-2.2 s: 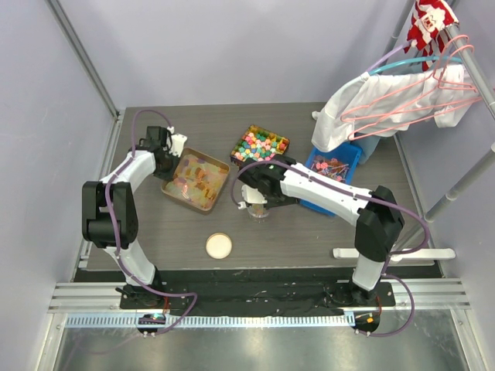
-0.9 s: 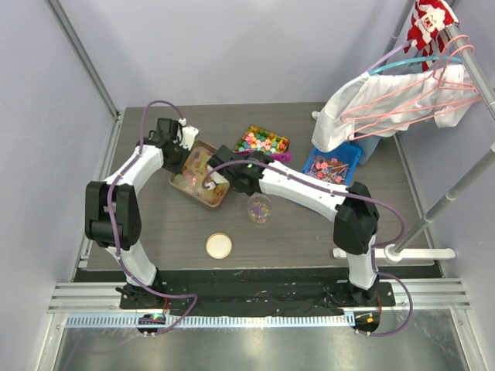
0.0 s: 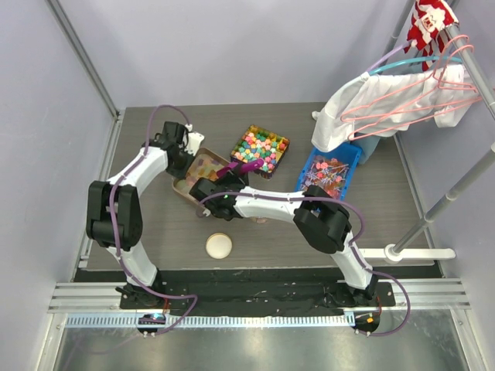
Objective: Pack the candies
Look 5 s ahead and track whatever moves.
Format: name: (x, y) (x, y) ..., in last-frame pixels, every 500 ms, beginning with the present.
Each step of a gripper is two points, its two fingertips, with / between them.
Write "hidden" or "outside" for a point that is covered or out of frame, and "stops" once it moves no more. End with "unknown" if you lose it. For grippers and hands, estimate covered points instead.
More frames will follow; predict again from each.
magenta plastic scoop: (234, 171) (232, 181) (228, 187) (223, 190) hidden hidden hidden hidden (218, 194) (239, 191) (266, 188)
robot's right gripper: (245, 169)/(240, 164) (241, 182)/(236, 177) (234, 191)/(231, 185) (230, 196)/(228, 189) (230, 201)/(229, 194) (226, 199)/(226, 192) (221, 197)/(221, 190) (211, 202)/(211, 195) (219, 201)/(220, 195) (237, 186)/(239, 179) (269, 190)/(271, 183)

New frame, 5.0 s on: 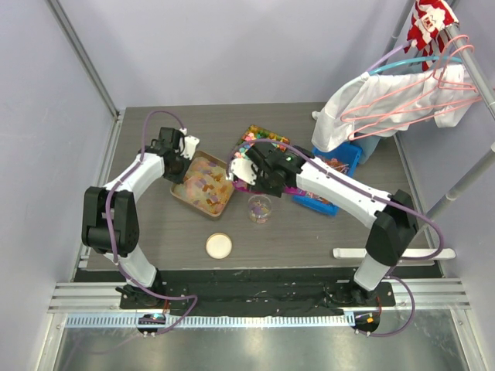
magenta plastic scoop: (268, 188) (287, 199) (286, 197) (279, 195) (267, 185) (248, 169) (238, 172) (231, 176) (226, 182) (224, 188) (221, 191)
robot's right gripper: (272, 192)/(273, 185) (296, 204)/(296, 197) (300, 198)/(300, 191) (296, 195)/(294, 188) (288, 180)/(287, 173) (254, 167)/(252, 160) (246, 167)/(241, 162) (240, 173)/(235, 168) (232, 183)/(226, 179) (231, 192)/(226, 187) (229, 196)/(226, 190)

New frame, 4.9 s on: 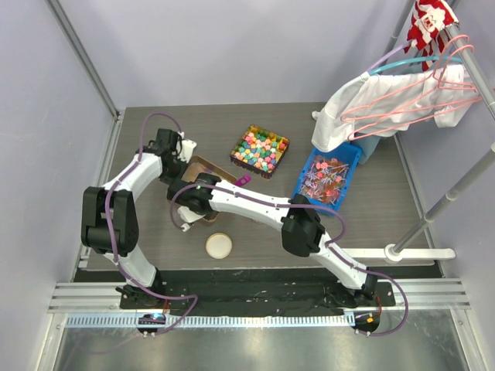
magenta plastic scoop: (223, 190) (217, 195) hidden hidden (214, 195) (225, 193) (251, 195) (276, 197) (292, 193) (289, 194) (285, 196)
robot's right gripper: (230, 195)/(226, 189) (225, 197)/(222, 191) (215, 205)/(212, 199) (216, 207)/(215, 200) (214, 197)/(215, 191) (225, 191)/(227, 185) (241, 189)/(243, 183) (279, 198)/(280, 191) (302, 198)/(302, 191) (305, 195)/(305, 188) (303, 193)/(301, 186)

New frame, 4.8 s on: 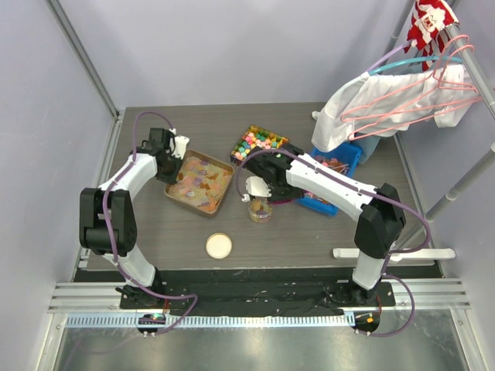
magenta plastic scoop: (285, 196) hidden (249, 159) (256, 155) (263, 151) hidden (261, 166) hidden hidden hidden hidden
robot's right gripper: (302, 195)/(301, 188) (303, 189)/(301, 181) (274, 165)/(273, 157) (255, 158)/(254, 151) (275, 156)/(275, 149) (262, 173)/(263, 166) (259, 170)/(260, 163) (260, 165)/(261, 158) (270, 152)/(272, 145) (255, 147)/(255, 139) (238, 170)/(236, 163)

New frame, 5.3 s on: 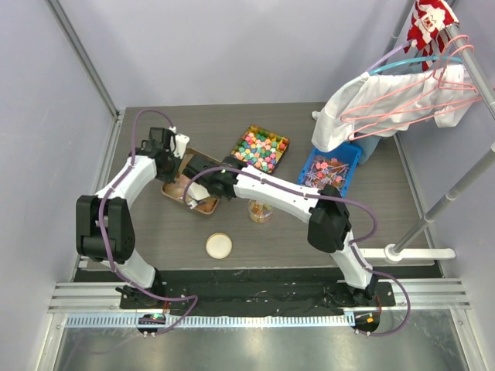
gold tin of gummy candies: (195, 182) (195, 183) (196, 185) (195, 186) (194, 189) (192, 189) (193, 188) (195, 186) (196, 184) (198, 183) (186, 171)
magenta plastic scoop: hidden (220, 179) hidden hidden hidden (212, 191) (214, 194) (221, 194) (232, 182) (256, 185) (282, 191)
robot's left gripper: (170, 180)/(170, 180) (170, 181)/(170, 181) (171, 182)/(171, 182) (171, 183)/(171, 183) (170, 183)/(170, 184) (168, 184)/(168, 184) (168, 184)/(168, 184) (170, 183)/(170, 183) (172, 182)/(172, 182) (174, 182)/(174, 182) (162, 174)/(162, 174)
robot's right gripper: (238, 170)/(234, 164) (233, 173)/(229, 167) (230, 183)/(225, 177) (230, 187)/(226, 181) (228, 189)/(226, 183) (226, 191)/(225, 184) (223, 196)/(223, 189) (223, 201)/(223, 194) (239, 188)/(240, 182) (254, 185)/(256, 178) (294, 198)/(295, 191)

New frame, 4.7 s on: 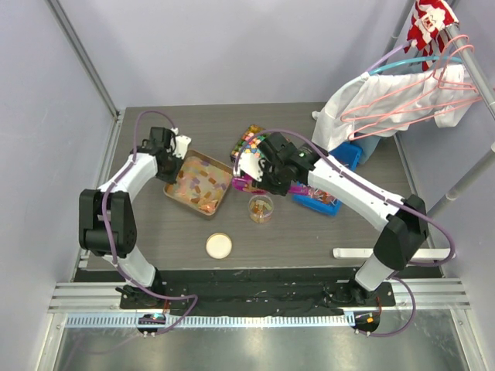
gold tin of gummy candies: (198, 182) (177, 163) (164, 155) (158, 149) (156, 144) (151, 139) stops
magenta plastic scoop: (266, 186) (295, 194) (291, 195) (285, 199) hidden (281, 184) (274, 176) (261, 167) (255, 166) (251, 165) (251, 167)
robot's left gripper: (173, 182)/(173, 182) (151, 166)/(151, 166) (139, 165)/(139, 165) (135, 155)/(135, 155) (134, 153)/(134, 153) (120, 144)/(126, 144) (114, 137)/(135, 137) (195, 120)/(210, 131) (222, 142)/(231, 149) (227, 149)/(232, 153) (230, 155)/(230, 155)
robot's right gripper: (273, 192)/(275, 185) (303, 197)/(303, 190) (304, 194)/(303, 186) (301, 194)/(299, 187) (296, 187)/(294, 180) (296, 185)/(295, 178) (289, 181)/(289, 174) (260, 169)/(263, 162) (253, 172)/(256, 165) stops

